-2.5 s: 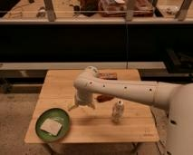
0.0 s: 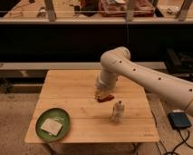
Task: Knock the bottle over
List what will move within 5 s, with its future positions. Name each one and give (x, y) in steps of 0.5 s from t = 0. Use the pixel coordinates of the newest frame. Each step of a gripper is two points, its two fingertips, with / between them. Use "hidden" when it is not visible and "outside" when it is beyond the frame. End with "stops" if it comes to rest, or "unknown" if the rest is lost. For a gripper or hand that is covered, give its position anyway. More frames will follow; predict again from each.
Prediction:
robot's right gripper: (103, 98)/(94, 97) (116, 102)/(107, 100) (117, 105)/(109, 104) (113, 102)/(111, 102) (111, 96)/(110, 96) (120, 94)/(119, 94) (133, 100)/(131, 99) (140, 112)/(139, 112) (139, 114)/(137, 114) (134, 116)/(132, 116) (129, 117)/(128, 117)

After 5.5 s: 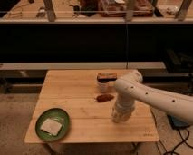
small clear plastic bottle: (118, 112) (118, 112) (118, 112) (118, 112) (118, 112) (118, 112) (119, 112) (119, 112) (119, 112) (121, 113) (123, 114)
robot's right gripper: (123, 120)/(121, 120) (113, 123)/(109, 123) (105, 124)/(101, 125) (107, 117)/(104, 118) (109, 110)/(106, 110) (108, 107)/(105, 107) (112, 106)/(109, 106) (113, 103)/(109, 103) (119, 102)/(116, 102) (122, 103)/(117, 102) (127, 104)/(117, 102)

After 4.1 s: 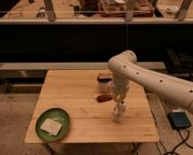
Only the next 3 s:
small clear plastic bottle: (119, 112) (121, 113) (123, 114) (124, 116) (124, 118) (125, 121) (126, 127)
robot's right gripper: (119, 102)/(116, 101) (124, 103)/(116, 102) (129, 104)/(119, 102) (132, 106)/(122, 104) (135, 110)/(125, 107) (138, 116)/(127, 113) (138, 119)/(127, 116)

